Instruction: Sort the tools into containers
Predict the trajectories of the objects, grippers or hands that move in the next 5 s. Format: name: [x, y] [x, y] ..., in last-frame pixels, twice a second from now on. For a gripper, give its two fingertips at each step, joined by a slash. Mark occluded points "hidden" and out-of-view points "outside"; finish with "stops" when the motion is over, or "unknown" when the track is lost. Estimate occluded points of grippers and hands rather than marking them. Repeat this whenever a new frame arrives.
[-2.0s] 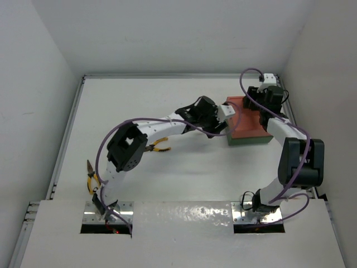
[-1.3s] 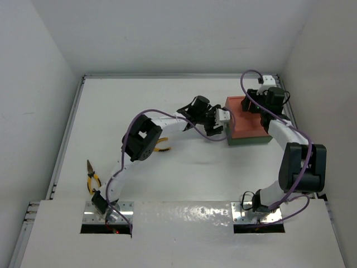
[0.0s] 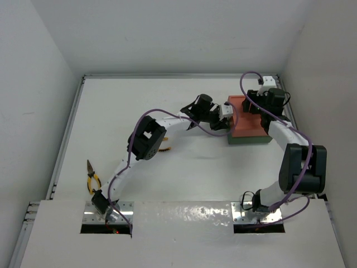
yellow-handled pliers: [93, 178] [93, 178] [93, 178] [93, 178] [93, 178] [93, 178] [93, 176] [95, 147] [110, 115] [165, 101] [203, 105]
green drawer: [247, 126] [247, 126] [233, 126] [226, 126] stops
robot's left gripper: [227, 122]/[227, 126] [226, 123]/[226, 125] [205, 124]/[206, 126] [201, 112]/[205, 126] [86, 109]/[99, 114] [72, 174]/[84, 174] [85, 184]/[92, 185] [87, 180]/[88, 180] [104, 118]/[104, 119] [188, 96]/[188, 97] [208, 113]/[208, 113]

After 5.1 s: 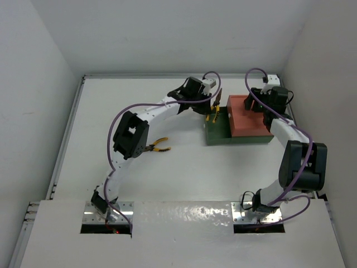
yellow-handled pliers: [215, 107] [219, 113] [213, 122] [209, 128] stops
yellow-handled pliers: [155, 146] [155, 146] [155, 146] [155, 146] [155, 146] [155, 146] [155, 146] [160, 140] [184, 105] [197, 112] [203, 122]
green drawer: [226, 126] [226, 126] [218, 126] [211, 127] stops
robot's left gripper: [210, 111]/[210, 112] [215, 118]/[215, 118] [211, 125]/[212, 125] [207, 118]/[220, 126] [212, 95]/[225, 107] [157, 115]/[163, 123] [155, 136]/[159, 143] [162, 135]/[163, 135] [183, 92]/[184, 92] [210, 112]/[211, 113] [209, 100]/[222, 108]

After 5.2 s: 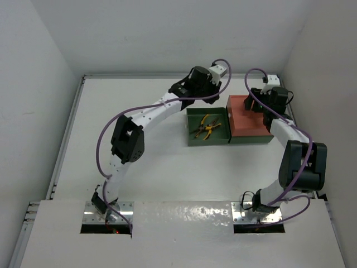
robot's left gripper: [216, 95]/[218, 96] [171, 108]/[175, 110] [176, 124]/[178, 134] [179, 109]/[185, 115] [182, 103]/[189, 112] [183, 87]/[195, 98] [182, 105]/[195, 110] [184, 115]/[191, 117] [190, 116]/[191, 116] [189, 114]/[189, 114] [187, 104]/[196, 104]

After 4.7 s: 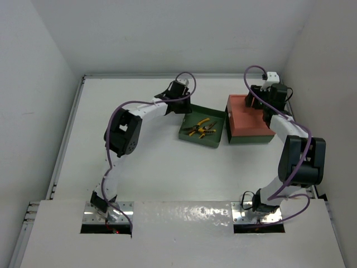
yellow-handled pliers: [205, 130] [205, 130] [205, 130] [207, 129] [210, 126] [216, 125] hidden [216, 125] [216, 125] [228, 126] hidden
yellow-handled pliers: [200, 127] [200, 127] [200, 127] [202, 126] [205, 125] [211, 124] hidden [212, 125] [212, 125] [224, 125] hidden
green drawer: [202, 126] [202, 126] [202, 126] [204, 125] [208, 124] [215, 122] [216, 122] [216, 122] [216, 122] [229, 123] [247, 123]
robot's left gripper: [187, 111]/[191, 111] [192, 93]/[199, 97] [197, 131]/[192, 145] [193, 136]/[193, 138] [198, 140]/[198, 140] [208, 139]/[208, 139] [214, 131]/[215, 143] [221, 100]/[227, 119] [177, 96]/[182, 99] [201, 114]/[204, 117] [223, 122]/[228, 126]

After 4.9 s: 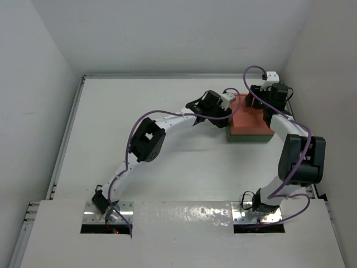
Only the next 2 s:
robot's left gripper: [222, 120]/[227, 124] [218, 123]/[225, 128] [158, 100]/[170, 113] [104, 127]/[122, 133] [97, 129]/[117, 133]
robot's right gripper: [246, 100]/[258, 100] [247, 100]/[258, 100] [249, 110]/[268, 112] [261, 147]/[281, 157] [267, 153]/[285, 165]

